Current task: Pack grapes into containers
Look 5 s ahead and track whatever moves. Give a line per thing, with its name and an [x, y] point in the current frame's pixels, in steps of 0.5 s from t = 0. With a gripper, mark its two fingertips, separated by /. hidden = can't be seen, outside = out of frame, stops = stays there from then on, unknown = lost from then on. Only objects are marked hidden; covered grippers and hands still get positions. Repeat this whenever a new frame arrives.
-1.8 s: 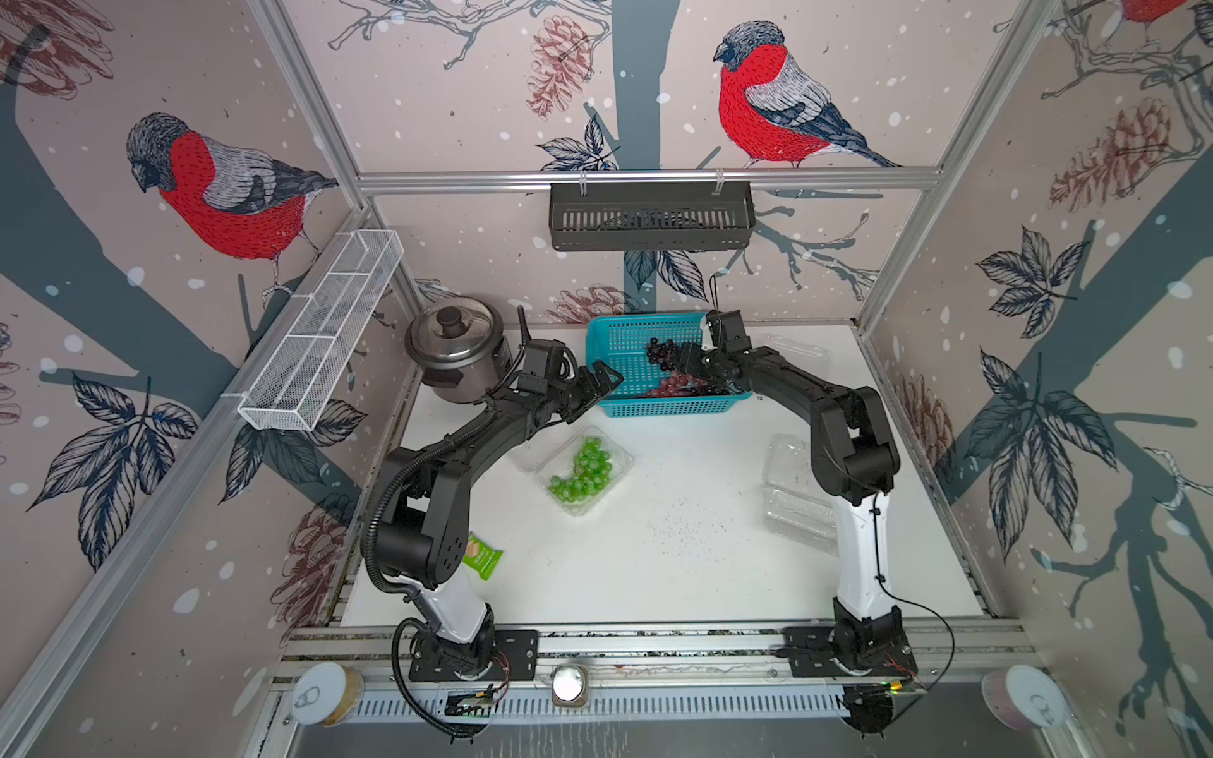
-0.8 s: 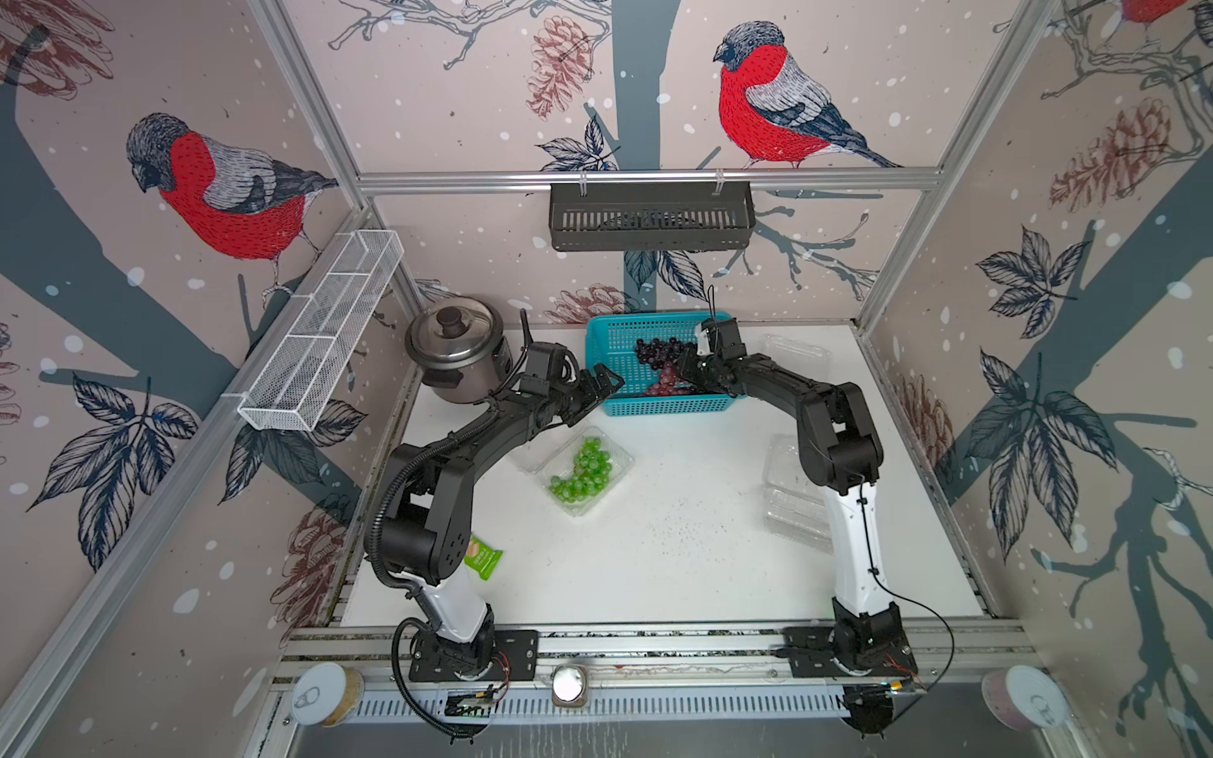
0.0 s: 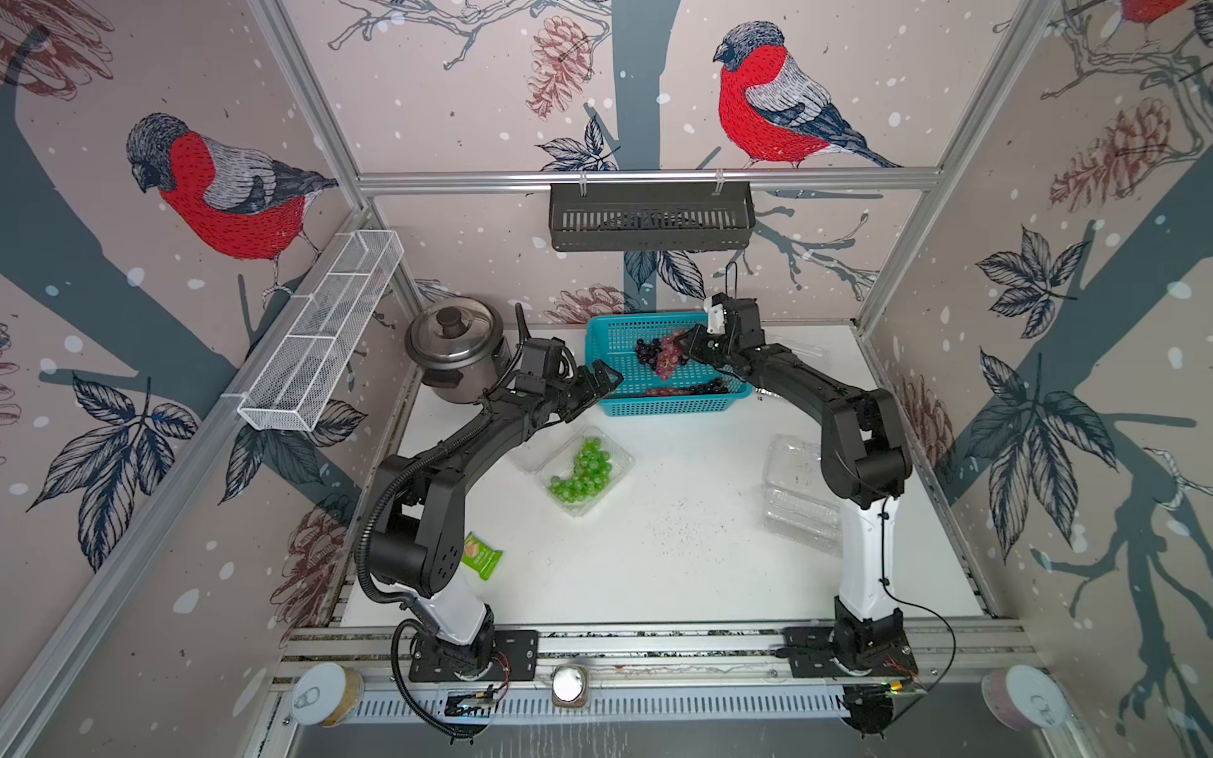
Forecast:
red grape bunch: [667, 356] [661, 349] [613, 406] [585, 447] [570, 478] [570, 474] [574, 472] [582, 472] [586, 467] [591, 463] [595, 459]
robot's left gripper: [592, 399]/[622, 378] [581, 398]/[610, 376] [556, 425]/[580, 398] [540, 453]/[559, 422] [536, 463]/[553, 431] [537, 467]/[554, 435] [538, 468]/[555, 436] [538, 468]/[555, 436] [539, 465]/[555, 432] [540, 472]/[556, 439] [541, 476]/[555, 441]
robot's right gripper: [673, 340]/[677, 342] [666, 331]/[670, 333] [615, 384]/[620, 384] [574, 446]/[579, 445] [568, 462]/[574, 462] [570, 459]/[579, 458] [574, 454]/[590, 452] [575, 449]/[598, 445] [575, 444]/[602, 440] [583, 434]/[620, 433] [620, 448]/[659, 448]

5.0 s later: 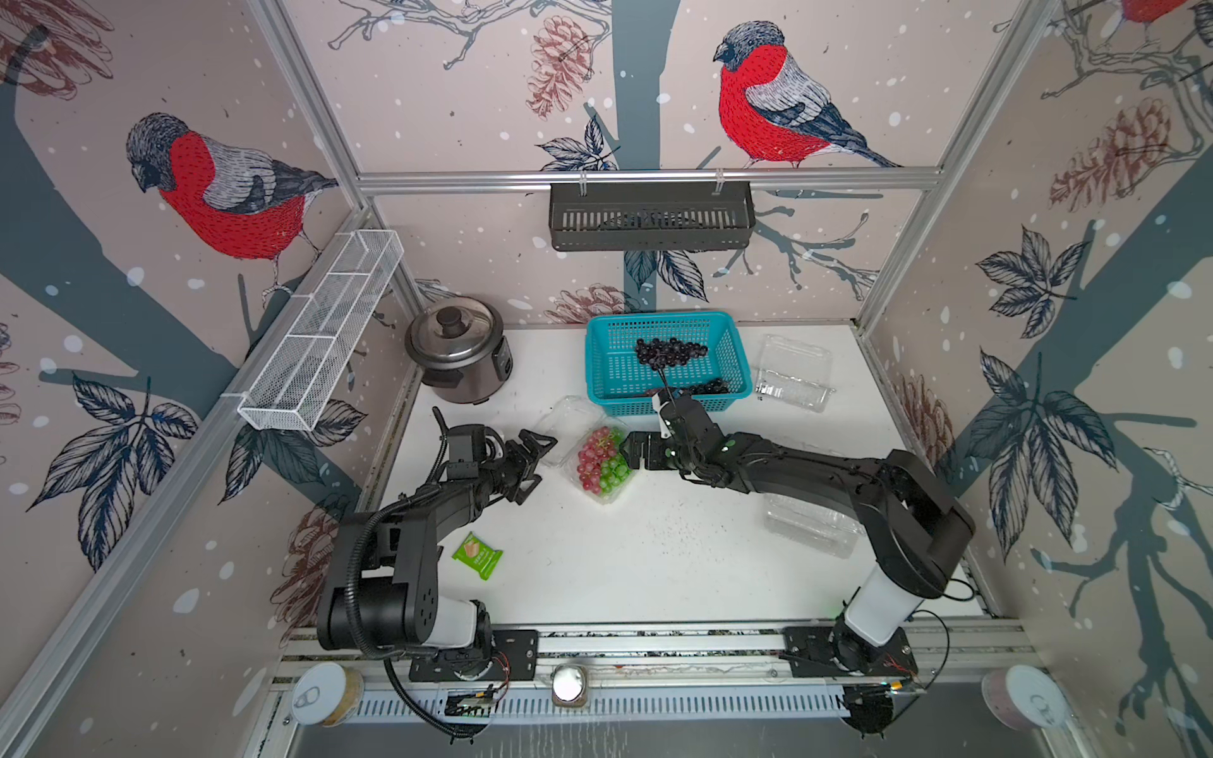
red grape bunch: [595, 459] [595, 459] [575, 459] [566, 459] [565, 459] [565, 459] [568, 458] [572, 457] stops
clear clamshell container with green grapes: [588, 449] [588, 449] [569, 449] [561, 447] [561, 445] [564, 445] [570, 447] [577, 450] [583, 454] [585, 462] [586, 466]
robot's left gripper: [541, 476]/[555, 441] [541, 466]/[554, 432] [520, 458]/[531, 424] [507, 443]/[520, 410] [503, 437]/[519, 405] [504, 427]/[522, 397] [520, 424]/[542, 397] [539, 428]/[563, 403] [553, 426]/[579, 402] [579, 433]/[607, 411] [581, 440]/[609, 417]
robot's right gripper: [620, 448]/[659, 448] [610, 452]/[648, 452] [588, 450]/[625, 449] [581, 450]/[618, 449] [591, 450]/[627, 450] [597, 439]/[631, 440] [600, 426]/[633, 430] [609, 424]/[641, 429] [617, 427]/[648, 432] [629, 421]/[658, 428] [614, 422]/[640, 427]

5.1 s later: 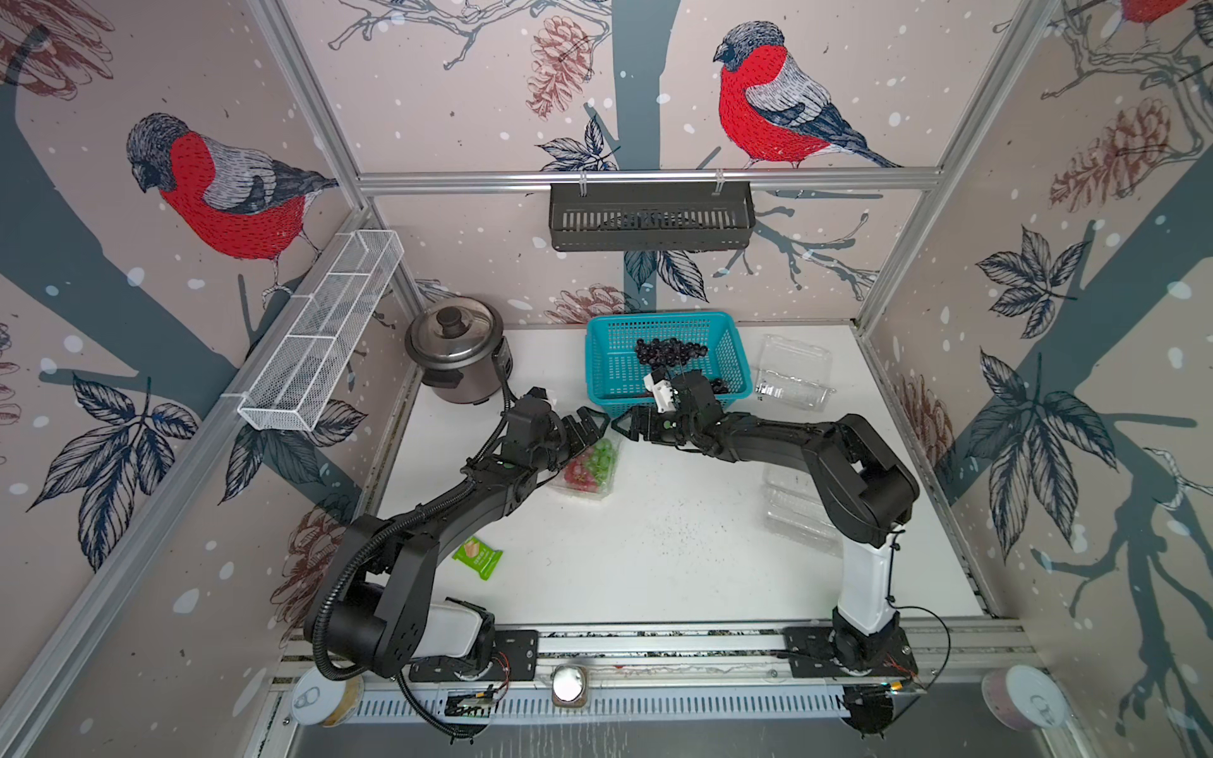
clear clamshell container with green grapes: [586, 466] [584, 465] [586, 465] [595, 470] [603, 472] stops
robot's left gripper: [580, 440]/[608, 418] [578, 442]/[606, 419] [547, 433]/[576, 406] [582, 429]/[610, 405] [572, 406]/[605, 385] [602, 446]/[633, 425] [600, 449]/[631, 429] [599, 454]/[630, 433] stops
robot's right gripper: [612, 425]/[636, 429] [602, 429]/[620, 430] [607, 438]/[623, 438] [624, 452]/[639, 453] [634, 460]/[649, 463] [640, 458]/[655, 462] [659, 463]/[670, 468] [655, 464]/[662, 469] stops

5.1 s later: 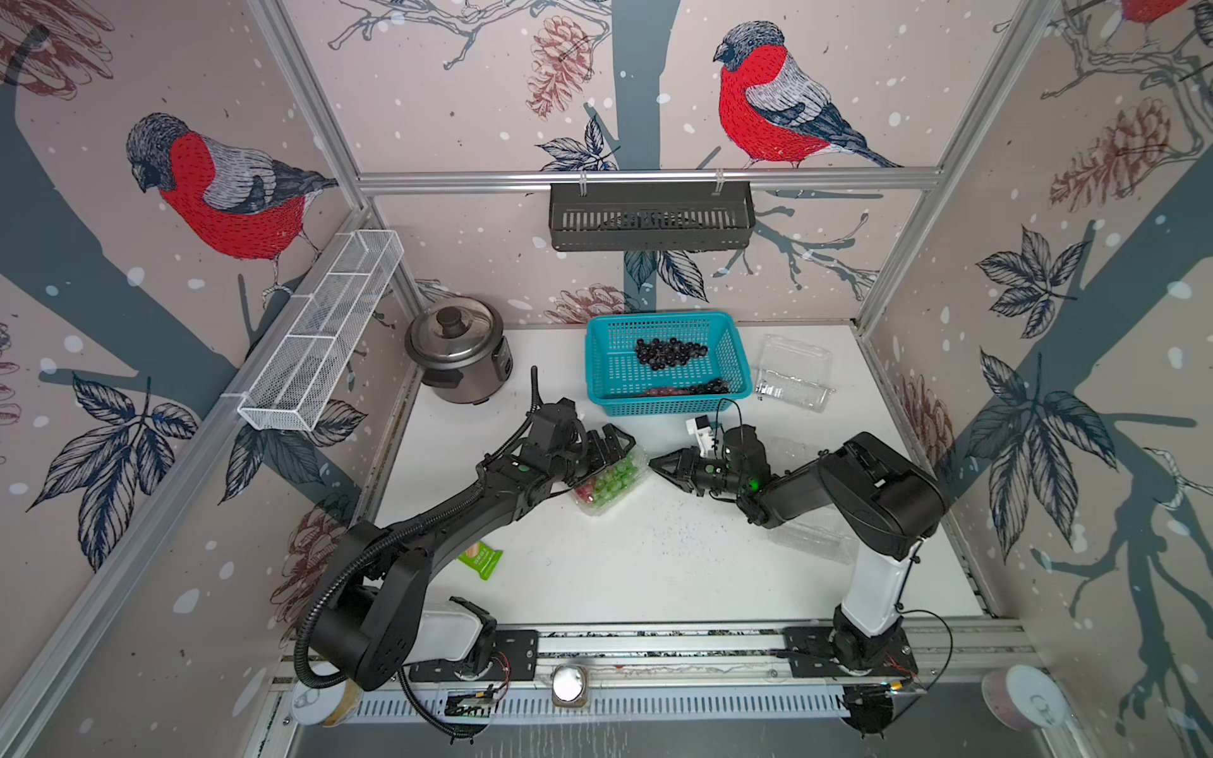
red grape bunch: [593, 476] [593, 476] [593, 476] [591, 474] [589, 472] [591, 468] [604, 462] [630, 453] stops
clear clamshell container with green grapes: [606, 478] [606, 478] [606, 478] [605, 475] [603, 472] [604, 470] [617, 467] [642, 464] [637, 464] stops
robot's left gripper: [602, 462]/[634, 442] [604, 464]/[635, 443] [604, 464]/[635, 443] [604, 465]/[635, 444] [572, 444]/[606, 422] [547, 487]/[573, 455] [573, 468]/[597, 437] [597, 441]/[624, 416] [572, 483]/[594, 458] [577, 486]/[585, 472] [583, 489]/[588, 479]
robot's right gripper: [650, 463]/[654, 467] [651, 459]/[654, 464] [650, 462]/[652, 465] [650, 464]/[651, 466] [647, 448]/[654, 457] [633, 439]/[659, 448] [639, 439]/[668, 446] [655, 441]/[683, 451] [646, 454]/[672, 467] stops

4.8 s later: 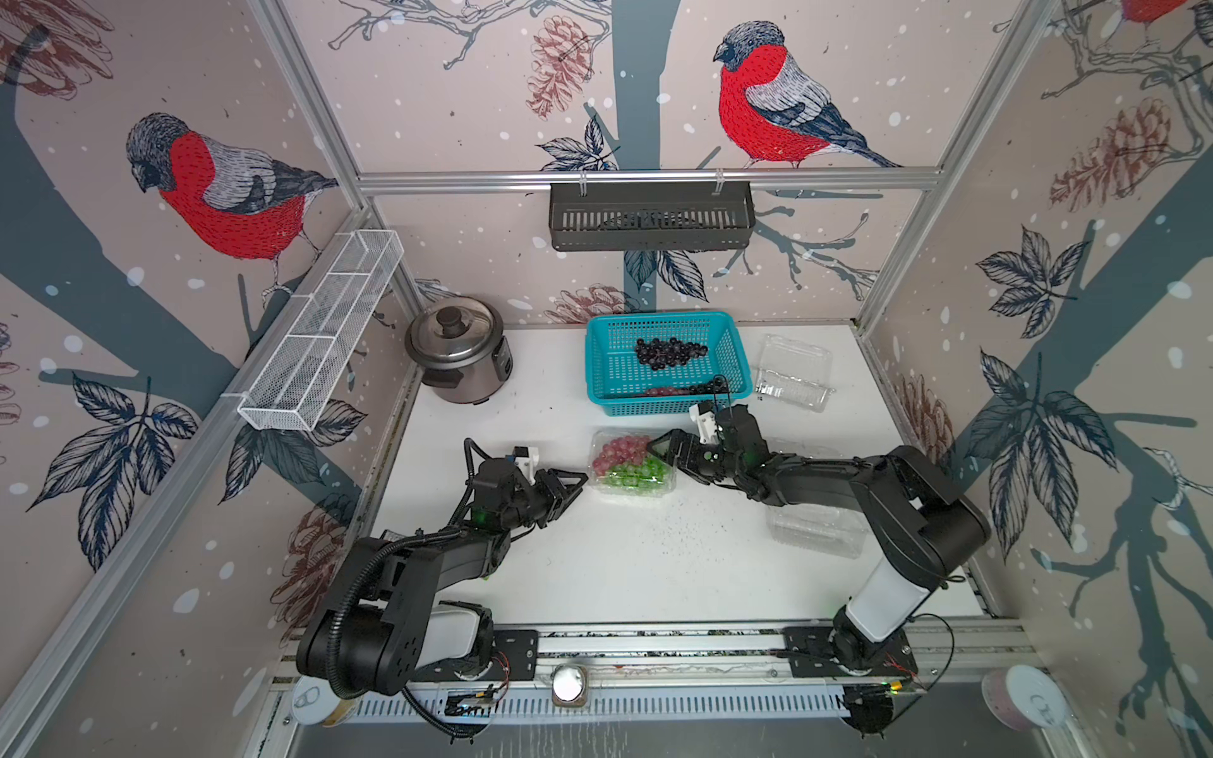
red grape bunch: [622, 453] [622, 453] [622, 450] [622, 448] [623, 446] [623, 446] [619, 447] [613, 446] [595, 442] [552, 440] [544, 430]
clear clamshell container with green grapes: [631, 464] [633, 464] [633, 461] [633, 459] [633, 457] [632, 457] [629, 457] [621, 457] [603, 453] [559, 449] [552, 440]
robot's left gripper: [581, 487]/[586, 477] [589, 488]/[593, 480] [591, 485]/[593, 480] [590, 479]/[592, 476] [592, 478]/[594, 475] [593, 477]/[594, 475] [577, 474]/[590, 456] [573, 465]/[597, 440] [564, 459]/[587, 431] [520, 466]/[540, 434] [512, 460]/[529, 425]
robot's right gripper: [647, 447]/[672, 462] [644, 450]/[669, 465] [642, 451]/[667, 466] [641, 450]/[666, 465] [640, 451]/[666, 465] [641, 451]/[667, 465] [640, 448]/[665, 462] [638, 453]/[667, 464] [606, 453]/[636, 461] [564, 446]/[594, 453] [560, 431]/[590, 440]

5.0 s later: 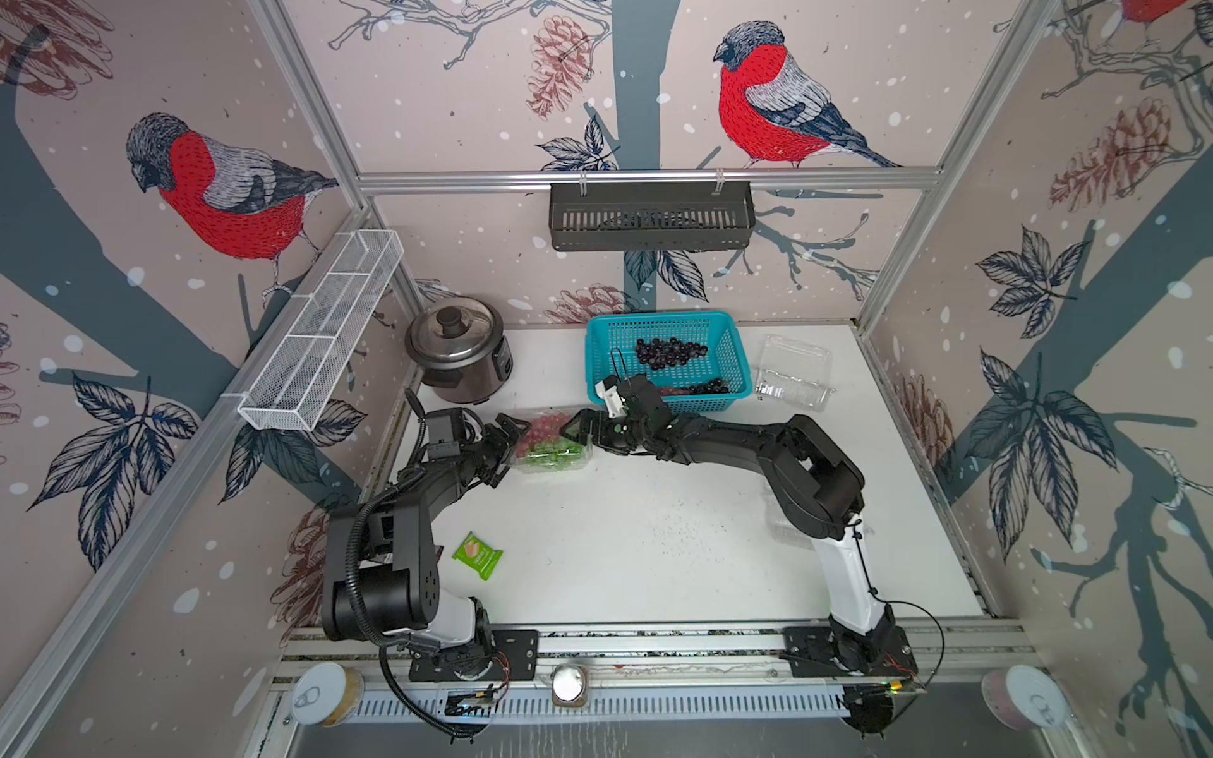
red grape bunch: [544, 430] [545, 427] [545, 424] [546, 415] [551, 390] [554, 368] [555, 357] stops
clear clamshell container with green grapes: [552, 440] [552, 437] [553, 435] [555, 426] [557, 400] [558, 377] [559, 367] stops
empty clear clamshell container: [813, 496] [813, 496] [813, 496] [813, 496] [813, 496] [813, 496] [813, 496] [813, 496] [813, 496] [813, 496] [786, 490]
robot's left gripper: [512, 460]/[529, 425] [517, 494]/[532, 457] [544, 485]/[552, 447] [552, 458]/[558, 421] [555, 429]/[561, 394] [557, 404]/[563, 370] [560, 393]/[567, 359] [556, 392]/[567, 359] [584, 404]/[604, 375] [701, 444]/[734, 431] [719, 462]/[752, 446]
robot's right gripper: [560, 431]/[590, 440] [580, 426]/[613, 430] [593, 431]/[627, 435] [606, 430]/[639, 435] [618, 426]/[651, 433] [630, 418]/[662, 426] [637, 413]/[668, 422] [644, 401]/[676, 408] [730, 388]/[770, 403] [857, 468]/[895, 509] [803, 480]/[837, 518]

